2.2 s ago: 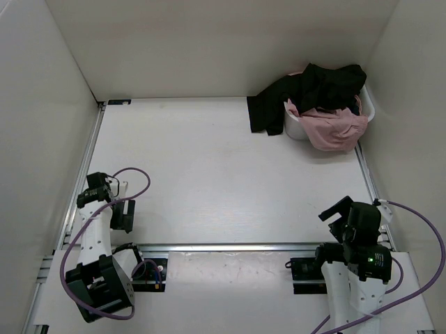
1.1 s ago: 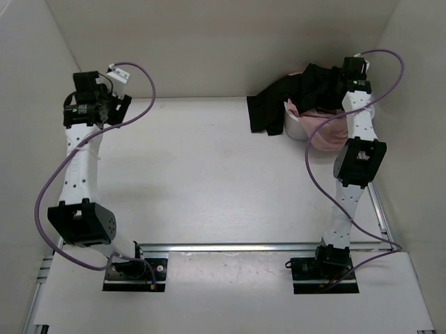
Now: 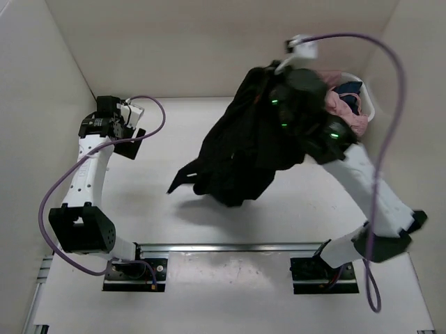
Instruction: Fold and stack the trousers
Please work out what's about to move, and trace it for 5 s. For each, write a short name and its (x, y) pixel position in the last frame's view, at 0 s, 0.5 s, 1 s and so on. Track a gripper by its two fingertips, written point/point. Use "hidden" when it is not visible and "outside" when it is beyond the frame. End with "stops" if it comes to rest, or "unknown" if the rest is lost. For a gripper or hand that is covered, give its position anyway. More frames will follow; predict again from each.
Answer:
black trousers: (242, 145) (214, 172) (214, 173) (214, 173) (206, 170) (211, 177) (217, 184) (219, 184) (219, 184) (215, 175) (211, 172)
robot's left gripper: (110, 146)/(131, 155) (115, 159)/(134, 168) (141, 203)/(156, 209) (166, 210)/(167, 211) (124, 178)/(124, 178) (103, 158)/(103, 158) (98, 115)/(105, 119) (106, 179)/(124, 187) (123, 207)/(138, 212) (117, 193)/(117, 193) (101, 190)/(101, 190)
robot's right gripper: (256, 79)/(256, 79) (239, 134)/(260, 136) (198, 188)/(217, 178) (216, 194)/(216, 194) (280, 189)/(280, 189) (322, 202)/(328, 205) (325, 192)/(338, 199) (312, 206)/(329, 220) (301, 218)/(314, 233) (324, 189)/(324, 189) (318, 186)/(318, 186)

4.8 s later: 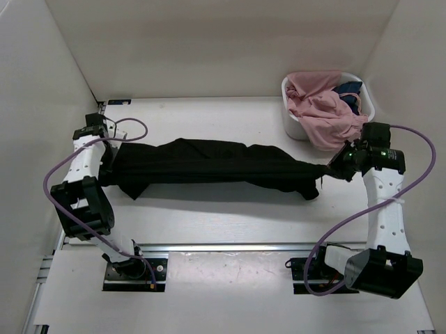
black trousers: (210, 164) (211, 183) (215, 188) (217, 186) (224, 185) (227, 185) (227, 185) (221, 175) (213, 175) (205, 190) (204, 191)
robot's left gripper: (101, 175)/(101, 175) (96, 198)/(107, 203) (104, 201)/(121, 203) (133, 184)/(133, 184) (193, 196)/(199, 206) (141, 143)/(156, 148) (143, 176)/(157, 180) (133, 167)/(133, 167) (96, 199)/(101, 199) (79, 234)/(97, 231) (69, 237)/(91, 231)
robot's right gripper: (324, 171)/(324, 171) (329, 192)/(329, 192) (335, 192)/(335, 192) (335, 196)/(335, 196) (330, 204)/(330, 204) (329, 210)/(329, 210) (331, 210)/(331, 210) (335, 200)/(335, 200) (330, 180)/(330, 180) (331, 189)/(331, 189) (342, 191)/(342, 191)

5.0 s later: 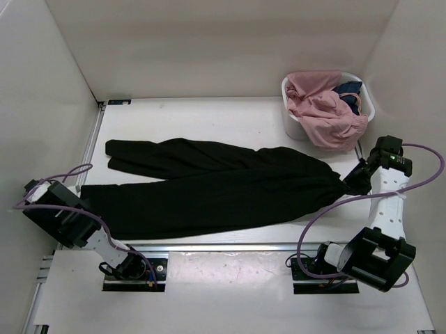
black trousers: (203, 191) (205, 192) (211, 175) (215, 198) (215, 203) (215, 206) stops
robot's left gripper: (69, 237)/(91, 231) (82, 231)/(82, 231) (66, 201)/(66, 201) (78, 225)/(78, 225) (63, 233)/(80, 233) (91, 175)/(110, 177) (117, 157)/(134, 157) (125, 170)/(125, 170) (108, 165)/(125, 168) (112, 158)/(129, 159) (117, 154)/(117, 154)
robot's right gripper: (342, 191)/(342, 191) (338, 201)/(338, 201) (356, 164)/(356, 164) (347, 213)/(347, 213) (340, 225)/(350, 249) (344, 186)/(359, 208) (330, 176)/(344, 195) (335, 189)/(338, 193) (339, 190)/(339, 190) (341, 187)/(341, 187) (344, 182)/(344, 182)

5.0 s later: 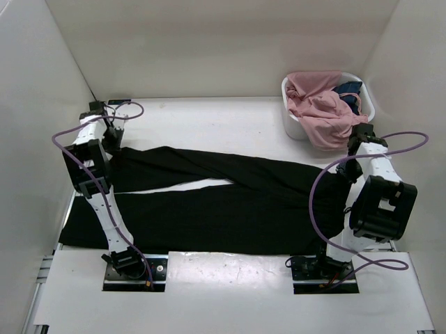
black trousers: (214, 207) (214, 208) (214, 210) (214, 210) (214, 205) (214, 207) (213, 205) (206, 212) (206, 216) (204, 219) (205, 220)
robot's left gripper: (118, 156)/(118, 156) (105, 165)/(110, 167) (87, 173)/(104, 175) (106, 169)/(120, 169) (107, 153)/(107, 153) (103, 157)/(103, 157) (79, 124)/(79, 124) (76, 209)/(76, 209) (65, 209)/(65, 209) (64, 228)/(64, 228) (62, 241)/(69, 241)
robot's right gripper: (344, 183)/(344, 183) (346, 178)/(346, 178) (344, 182)/(344, 182) (344, 187)/(344, 187) (353, 173)/(353, 173) (351, 175)/(351, 175) (352, 160)/(352, 160) (334, 207)/(334, 207) (346, 204)/(346, 204) (340, 227)/(340, 227) (339, 220)/(349, 243)

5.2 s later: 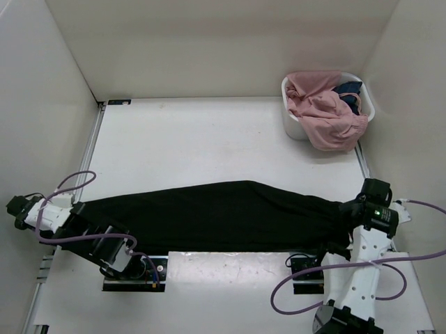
black trousers: (205, 220) (205, 220) (209, 215) (220, 193) (221, 192) (222, 192) (226, 191) (221, 194) (210, 195) stops
robot's left gripper: (57, 243)/(66, 243) (67, 217)/(81, 221) (90, 218)/(102, 222) (102, 196)/(116, 199) (105, 203)/(120, 204) (104, 203)/(119, 205) (102, 191)/(120, 193) (117, 205)/(133, 207) stops
robot's right gripper: (345, 215)/(355, 239) (312, 198)/(328, 209) (307, 213)/(321, 223) (315, 170)/(333, 183) (329, 190)/(346, 209) (329, 193)/(336, 204) (350, 195)/(350, 195) (277, 178)/(278, 178) (242, 197)/(242, 197) (286, 179)/(287, 180) (245, 178)/(246, 178)

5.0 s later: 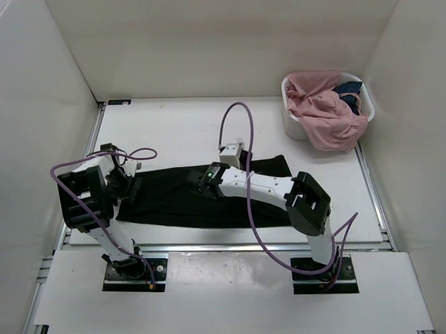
robot's left gripper: (119, 205)/(134, 208) (118, 205)/(134, 208) (116, 196)/(133, 200) (116, 196)/(132, 199) (116, 196)/(132, 199) (117, 198)/(133, 201) (117, 198)/(133, 202) (117, 200)/(133, 203) stops
robot's right gripper: (245, 178)/(245, 178) (206, 197)/(225, 187) (228, 180)/(247, 176) (236, 183)/(241, 182) (223, 191)/(223, 191) (215, 209)/(227, 201) (224, 177)/(224, 177) (218, 205)/(227, 201) (264, 178)/(286, 182) (276, 195)/(294, 201) (286, 197)/(286, 197)

